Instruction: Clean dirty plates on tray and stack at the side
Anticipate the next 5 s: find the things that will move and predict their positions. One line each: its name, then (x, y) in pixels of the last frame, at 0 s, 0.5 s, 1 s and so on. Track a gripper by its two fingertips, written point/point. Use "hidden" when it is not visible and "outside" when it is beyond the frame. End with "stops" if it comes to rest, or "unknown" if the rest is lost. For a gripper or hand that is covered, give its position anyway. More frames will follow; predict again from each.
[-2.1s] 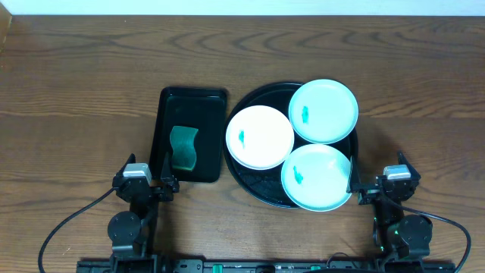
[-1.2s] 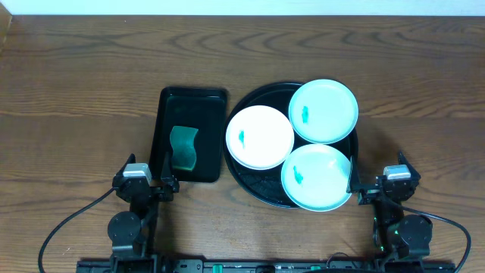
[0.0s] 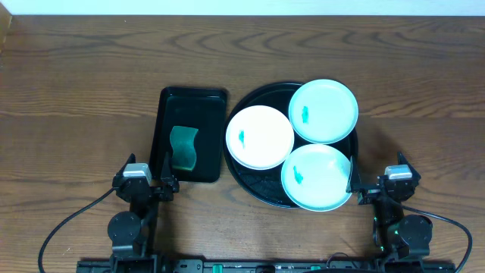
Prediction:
robot's left gripper: (135, 156)/(167, 155) (138, 155)/(170, 155) (126, 152)/(161, 152) (120, 135)/(158, 134) (137, 133)/(172, 129) (160, 141)/(186, 135) (174, 144)/(176, 143) (168, 146)/(172, 145) (153, 145)/(162, 143) (149, 143)/(158, 141) (148, 142)/(158, 139)
robot's right gripper: (353, 157)/(396, 153) (353, 157)/(396, 153) (361, 152)/(406, 149) (362, 142)/(408, 137) (360, 138)/(406, 135) (358, 136)/(383, 134) (359, 142)/(368, 142) (337, 118)/(348, 119) (300, 117)/(308, 116) (300, 126)/(312, 127) (278, 121)/(289, 120)

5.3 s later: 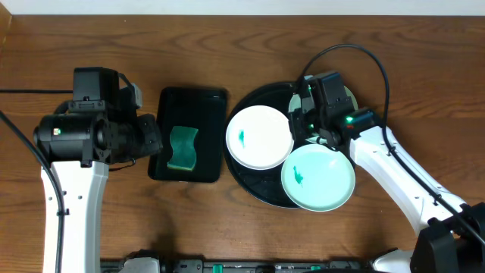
robot's left gripper: (148, 141)/(158, 138) (149, 142)/(159, 139) (149, 142)/(159, 139) (149, 142)/(159, 139) (145, 141)/(156, 138) (155, 135)/(168, 131) (166, 133)/(180, 129) (168, 137)/(183, 134) (170, 139)/(187, 135) (174, 143)/(188, 140) (174, 144)/(189, 140)
robot's right gripper: (291, 121)/(294, 120) (290, 129)/(296, 128) (290, 136)/(298, 135) (293, 138)/(293, 138) stops

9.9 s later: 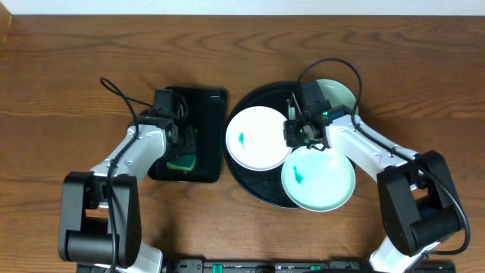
green sponge: (183, 149) (183, 149) (181, 149) (180, 144) (176, 121) (176, 116) (178, 121) (180, 123) (179, 121) (180, 121) (202, 124)
robot's left gripper: (177, 148)/(191, 146) (177, 148)/(191, 146) (180, 148)/(184, 148) (180, 142)/(182, 141) (173, 119)/(175, 118) (173, 113)/(175, 113) (178, 119)/(180, 119) (180, 122)/(182, 122) (180, 119)/(182, 119) (172, 109)/(174, 108) (202, 110)/(204, 109)

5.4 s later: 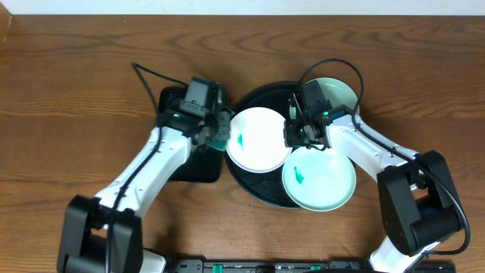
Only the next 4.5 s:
green sponge: (219, 127) (239, 126) (238, 128) (240, 131) (242, 131) (254, 125) (251, 127) (244, 134) (243, 138) (242, 141)
robot's left gripper: (219, 124)/(221, 124) (244, 125)/(246, 125) (238, 122)/(240, 122) (238, 131)/(239, 131) (244, 131)/(246, 131) (259, 128)/(260, 128) (254, 124)/(256, 124) (247, 133)/(249, 133) (239, 137)/(240, 137) (243, 140)/(245, 140)

